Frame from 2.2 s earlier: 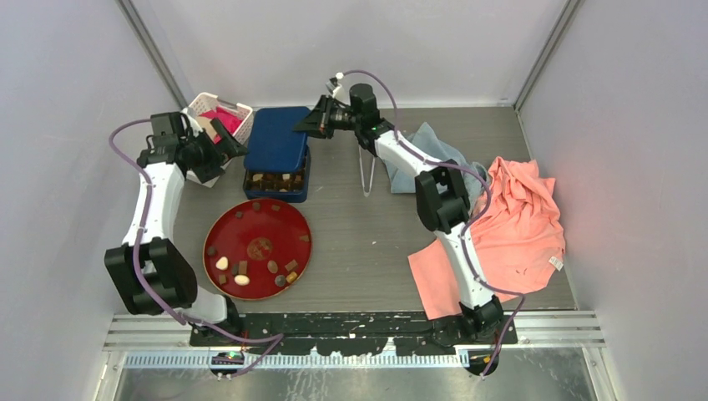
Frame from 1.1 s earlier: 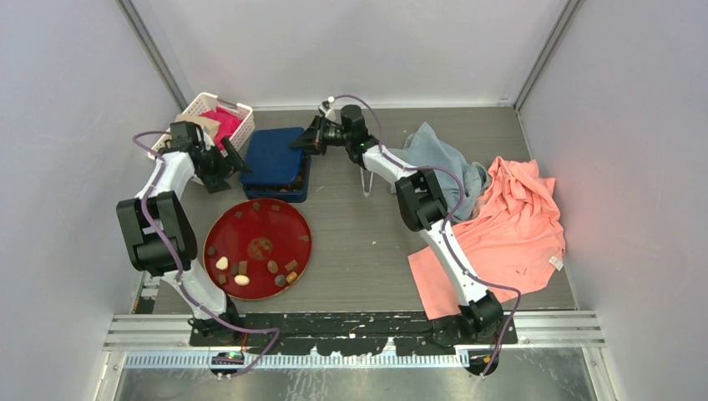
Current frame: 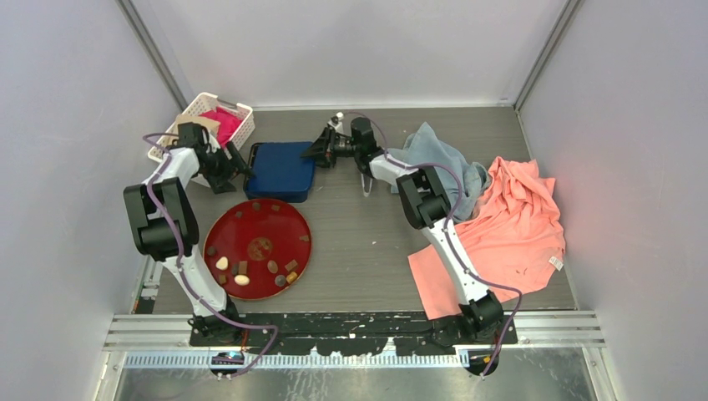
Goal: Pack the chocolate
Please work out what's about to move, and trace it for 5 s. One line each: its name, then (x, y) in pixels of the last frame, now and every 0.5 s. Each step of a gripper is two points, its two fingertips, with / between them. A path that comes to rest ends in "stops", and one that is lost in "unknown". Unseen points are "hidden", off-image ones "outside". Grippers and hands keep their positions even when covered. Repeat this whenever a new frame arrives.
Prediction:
robot's right gripper: (299, 157)/(301, 163) (298, 150)/(307, 162) (307, 167)/(322, 178) (307, 168)/(318, 174) (306, 170)/(314, 174) (301, 161)/(310, 167) (298, 158)/(306, 164) (305, 156)/(316, 162) (302, 160)/(313, 165) (295, 161)/(305, 166) (304, 175)/(317, 180)

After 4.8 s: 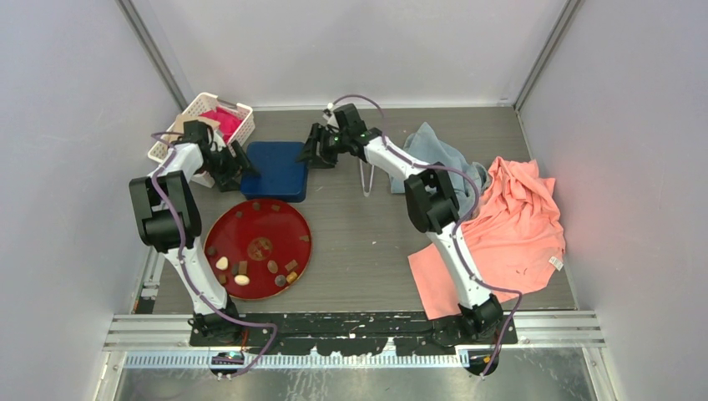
blue tin lid: (275, 170) (275, 170) (275, 169) (275, 165) (275, 162) (275, 160) (275, 158) stops
blue chocolate tin: (275, 173) (275, 173) (275, 172) (275, 169) (275, 166) (276, 164) (277, 162) stops
robot's right gripper: (295, 162)/(307, 167) (284, 191)/(299, 192) (264, 199)/(281, 198) (267, 195)/(284, 192) (265, 189)/(284, 186) (273, 185)/(295, 190) (271, 177)/(292, 186) (266, 165)/(286, 174) (277, 158)/(298, 170) (286, 153)/(303, 172) (282, 156)/(297, 175)

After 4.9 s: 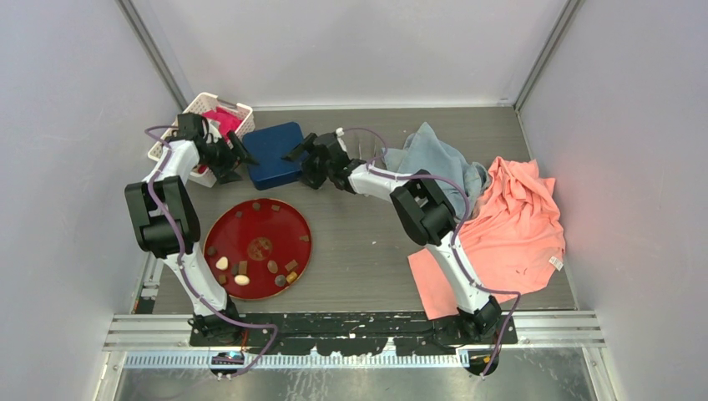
robot's left gripper: (243, 177)/(258, 163) (243, 177)/(258, 163) (244, 178)/(259, 163) (247, 185)/(261, 171) (247, 184)/(262, 170) (247, 184)/(262, 169) (247, 183)/(261, 169) (251, 178)/(260, 169) (253, 177)/(260, 171) (268, 198)/(276, 192) (257, 178)/(268, 172)
robot's right gripper: (283, 158)/(298, 177) (279, 154)/(294, 173) (279, 155)/(294, 173) (278, 155)/(293, 173) (277, 152)/(292, 169) (287, 134)/(312, 143) (303, 150)/(326, 156) (296, 159)/(308, 161) (304, 167)/(311, 168) (319, 196)/(327, 198) (308, 178)/(322, 181)

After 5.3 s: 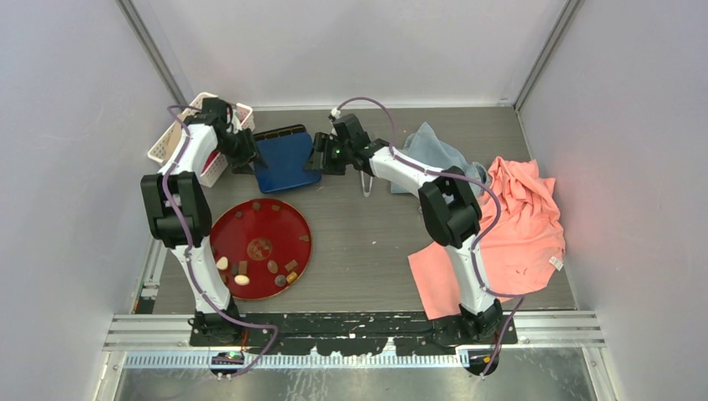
robot's left gripper: (254, 172)/(266, 166) (251, 166)/(263, 159) (247, 164)/(259, 156) (249, 129)/(259, 119) (262, 115)/(271, 106) (268, 123)/(278, 115) (270, 129)/(280, 122) (273, 135)/(282, 129) (275, 140)/(284, 133) stops
robot's right gripper: (304, 170)/(319, 172) (309, 181)/(325, 184) (302, 202)/(310, 202) (301, 198)/(306, 198) (297, 192)/(302, 192) (294, 188)/(299, 187) (291, 186)/(297, 186) (287, 172)/(292, 172) (290, 171)/(295, 171) (304, 186)/(309, 186) (296, 191)/(301, 191)

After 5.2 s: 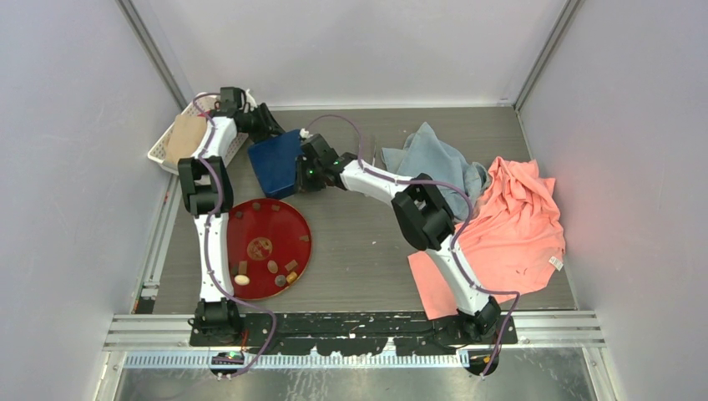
blue tin lid: (282, 162) (286, 163) (290, 164) (296, 165) (299, 167) (303, 168) (306, 170) stops
blue chocolate tin: (283, 165) (287, 166) (291, 167) (297, 167) (300, 169) (304, 170) (308, 172) stops
robot's left gripper: (277, 140)/(286, 133) (277, 139)/(286, 132) (280, 139)/(288, 132) (299, 141)/(306, 135) (313, 144)/(322, 139) (302, 130)/(313, 123) (281, 133)/(294, 126) (273, 139)/(286, 132) (280, 155)/(292, 149) (280, 152)/(292, 146) (282, 147)/(293, 140)
robot's right gripper: (295, 189)/(300, 189) (292, 187)/(297, 187) (294, 189)/(299, 189) (308, 192)/(313, 192) (326, 196)/(330, 196) (329, 184)/(333, 184) (312, 193)/(316, 193) (306, 200)/(311, 200) (303, 194)/(307, 194) (319, 140)/(321, 140) (320, 133)/(323, 133)

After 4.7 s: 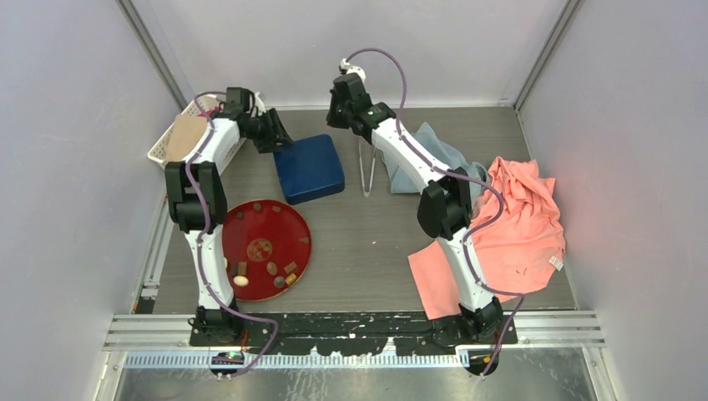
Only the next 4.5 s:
robot's left gripper: (281, 149)/(292, 143) (284, 145)/(295, 139) (280, 141)/(290, 137) (286, 141)/(287, 141) (284, 136)/(284, 136) (275, 121)/(276, 120) (280, 145)/(281, 145) (279, 117)/(280, 117) (292, 127)/(293, 127) (292, 143)/(294, 143)
robot's right gripper: (326, 119)/(328, 120) (318, 133)/(321, 134) (326, 125)/(328, 126) (324, 130)/(327, 131) (328, 139)/(330, 139) (326, 134)/(328, 134) (328, 139)/(330, 139) (323, 119)/(324, 119) (318, 132)/(321, 132) (332, 139)/(334, 139)

